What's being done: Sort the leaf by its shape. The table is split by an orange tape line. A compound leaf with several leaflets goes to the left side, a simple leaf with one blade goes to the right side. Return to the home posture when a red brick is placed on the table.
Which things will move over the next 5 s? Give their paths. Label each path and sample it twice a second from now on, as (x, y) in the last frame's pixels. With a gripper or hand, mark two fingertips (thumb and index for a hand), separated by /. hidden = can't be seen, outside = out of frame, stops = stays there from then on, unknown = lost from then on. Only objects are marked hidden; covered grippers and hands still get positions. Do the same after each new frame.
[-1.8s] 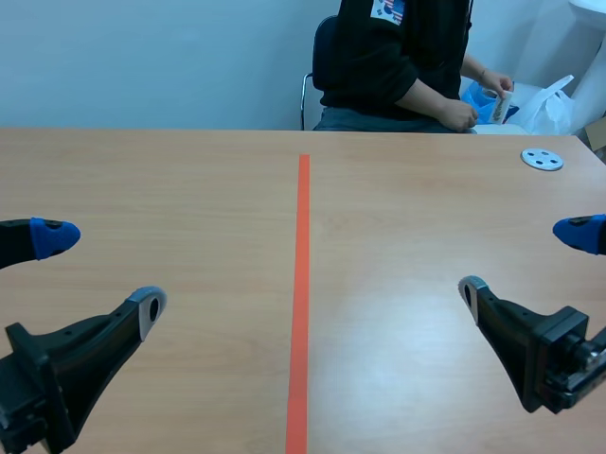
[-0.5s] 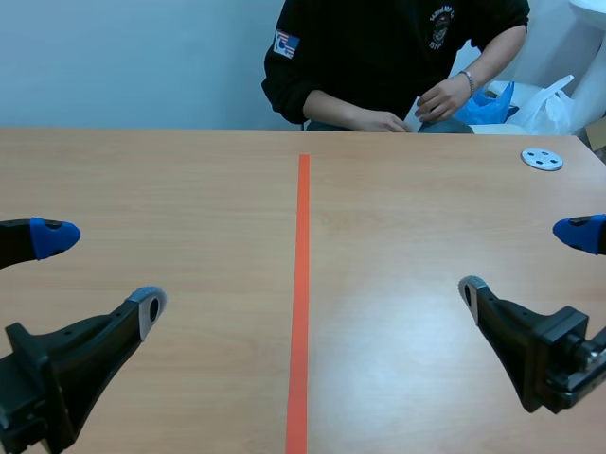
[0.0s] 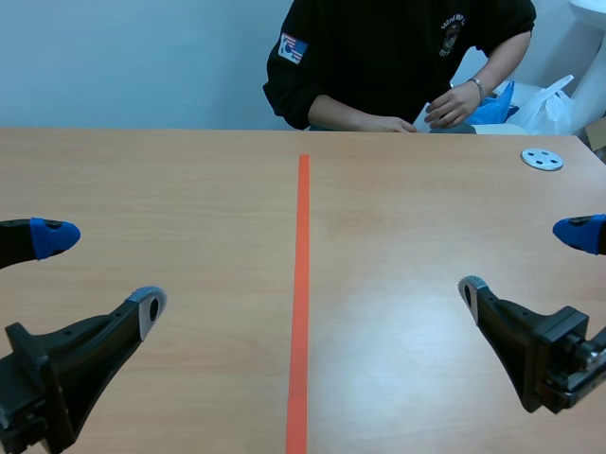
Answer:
small white card with fern leaf: (422, 121) (426, 119) (333, 214) (296, 257) (296, 265) (296, 269) (296, 269) (296, 269) (295, 270) (298, 267) (345, 236)
hand on the left: (415, 128)/(413, 133) (415, 128)/(411, 133) (350, 221)/(301, 219) (330, 220)/(280, 219) (340, 155)/(318, 160) (342, 130)/(332, 137) stops
hand on the right: (428, 109)/(426, 120) (441, 110)/(446, 123) outside outside outside outside outside outside outside outside outside
robot's right gripper: (473, 280)/(561, 231) (473, 280)/(561, 231) (473, 280)/(561, 231) (473, 280)/(561, 231) (453, 268)/(535, 217) (393, 259)/(458, 223) (298, 272)/(357, 239) (258, 277)/(316, 242) (276, 267)/(297, 254) (284, 262)/(288, 260) (336, 227)/(340, 225)

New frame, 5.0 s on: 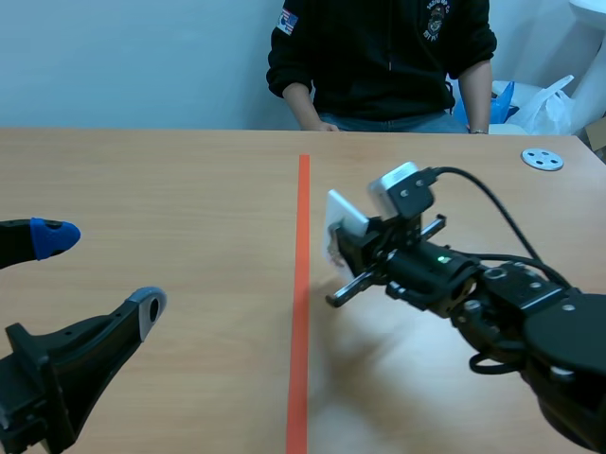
small white card with fern leaf: (345, 236) (516, 185) (552, 221) (567, 249) (558, 258) stops
large white card with grey lobed leaf: hidden hidden hidden hidden hidden hidden hidden (511, 119) (429, 111) (404, 128) (342, 182)
hand on the left: (338, 131)/(329, 138) (339, 131)/(329, 138) (338, 131)/(329, 138) (341, 131)/(331, 138) (345, 131)/(335, 138) (345, 131)/(335, 139) (344, 131)/(333, 139) (365, 127)/(357, 136) (409, 121)/(404, 131) (397, 141)/(384, 146) (349, 201)/(309, 207)
hand on the right: outside outside outside (489, 128)/(504, 130) (495, 126)/(505, 127) (511, 136)/(527, 137) (537, 129)/(551, 131) (507, 106)/(513, 112) (422, 85)/(427, 94) (412, 93)/(416, 102) outside
robot's right gripper: (336, 227)/(340, 225) (509, 176)/(513, 175) (578, 187)/(582, 187) (564, 240)/(568, 240) (545, 224)/(599, 231) (540, 206)/outside (478, 226)/(557, 200) (423, 258)/(507, 214) (423, 255)/(509, 214) stops

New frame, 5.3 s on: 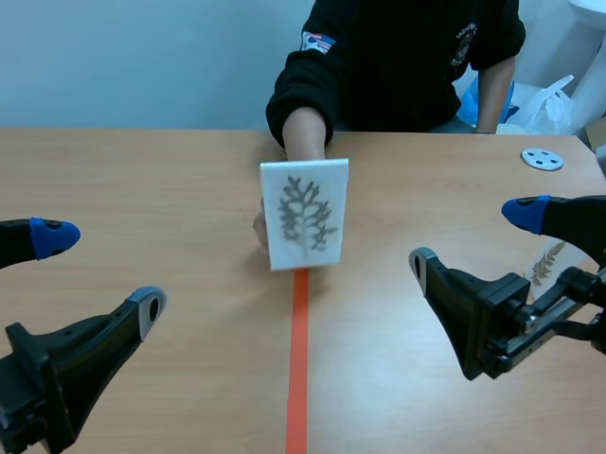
large white card with grey lobed leaf: (305, 214) (292, 272) (292, 272) (292, 272) (292, 272) (294, 268) (298, 257) (370, 247) (486, 238) (560, 235) (571, 240)
hand on the left: (320, 236)/(263, 244) (346, 278)/(248, 284) (345, 130)/(331, 136) (332, 130)/(319, 135) (335, 131)/(324, 139) stops
robot's right gripper: (423, 253)/(509, 212) (423, 253)/(509, 212) (422, 250)/(500, 214) (369, 279)/(432, 241) (287, 288)/(346, 249) (284, 287)/(309, 266) (294, 272)/(297, 269) (356, 230)/(360, 228) (479, 247)/(483, 246) (570, 243)/(575, 242) (577, 247)/(581, 247)

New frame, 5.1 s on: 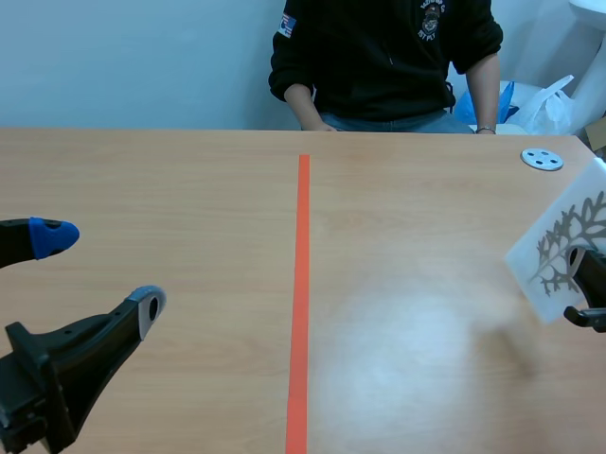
large white card with grey lobed leaf: (573, 241) (582, 257) (576, 268) (566, 273) (561, 278) stops
white card with ginkgo leaf: hidden hidden hidden hidden hidden (540, 124) (550, 130) (506, 133) (448, 134) (413, 135) hidden
hand on the left: (336, 131)/(325, 139) (336, 131)/(325, 139) (335, 131)/(325, 138) (343, 131)/(332, 139) (349, 131)/(338, 139) (346, 131)/(335, 139) (345, 131)/(335, 139) (354, 131)/(345, 137) (365, 131)/(356, 135) (376, 131)/(367, 135) (381, 127)/(371, 135)
hand on the right: outside (499, 132)/(511, 134) (481, 121)/(488, 126) (475, 130)/(483, 135) (485, 134)/(495, 135) (522, 122)/(532, 118) (547, 126)/(556, 128) (507, 128)/(514, 132) (452, 129)/(458, 134) (414, 130)/(420, 134) (405, 131)/(413, 133)
robot's right gripper: (579, 251)/(584, 251) (588, 263)/(592, 264) (575, 276)/(580, 277) (574, 276)/(580, 278) (557, 267)/(602, 278) (547, 249)/outside (542, 214)/outside (529, 206)/outside (520, 203)/outside (457, 214)/(548, 165) (432, 264)/(519, 212)

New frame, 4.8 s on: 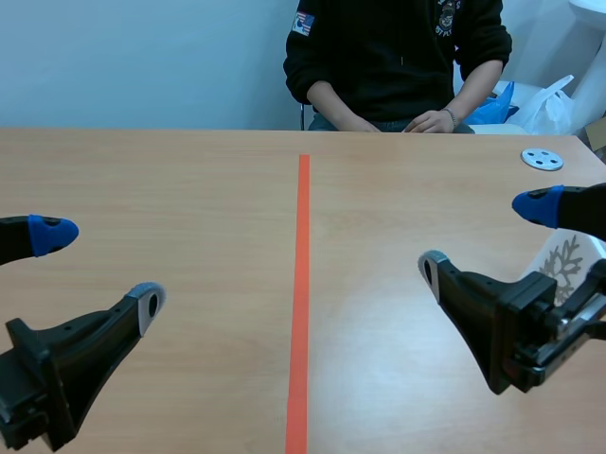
white card with ginkgo leaf: hidden (389, 122) (323, 194) (302, 267) (299, 280) stops
hand on the left: (381, 131)/(371, 136) (382, 119)/(371, 133) (333, 191)/(280, 196) (337, 257)/(258, 254) (351, 246)/(252, 243) outside outside outside outside outside outside
robot's left gripper: (77, 238)/(154, 286) (77, 238)/(154, 286) (77, 238)/(154, 286) (77, 238)/(154, 286) (77, 239)/(154, 288) (78, 244)/(155, 293) (100, 247)/(168, 294) (169, 273)/(225, 319) (243, 258)/(297, 299) (272, 260)/(325, 302) (291, 275)/(312, 292)
robot's right gripper: (431, 257)/(519, 206) (436, 253)/(526, 204) (436, 253)/(526, 204) (436, 252)/(526, 203) (443, 245)/(537, 200) (443, 243)/(537, 199) stops

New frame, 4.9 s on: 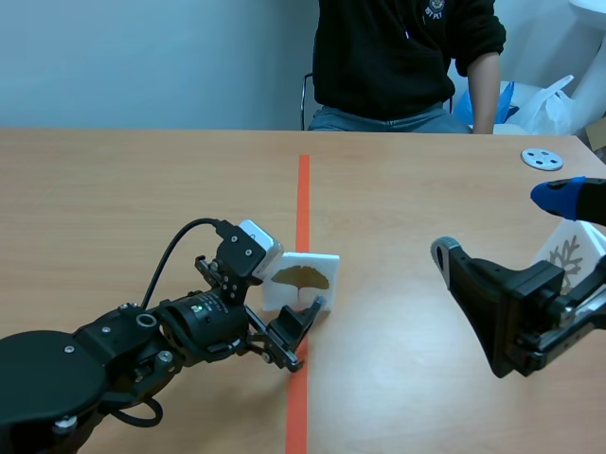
white card with ginkgo leaf: (299, 280) (301, 285) (271, 221) (151, 214) (47, 214) (18, 238) (35, 258) stops
hand on the right: outside outside outside outside outside outside (425, 105)/(460, 130) (436, 102)/(468, 124) (466, 99)/(486, 113) (495, 96)/(505, 102) (518, 94)/(528, 92)
robot's left gripper: (285, 270)/(318, 296) (302, 282)/(302, 283) (275, 218)/(275, 219) (123, 175)/(124, 175) (38, 211)/(39, 211) (15, 240)/(15, 240) (19, 253)/(45, 250) outside/(66, 200) (51, 184)/(122, 202) (113, 204)/(192, 245) (115, 213)/(198, 247)

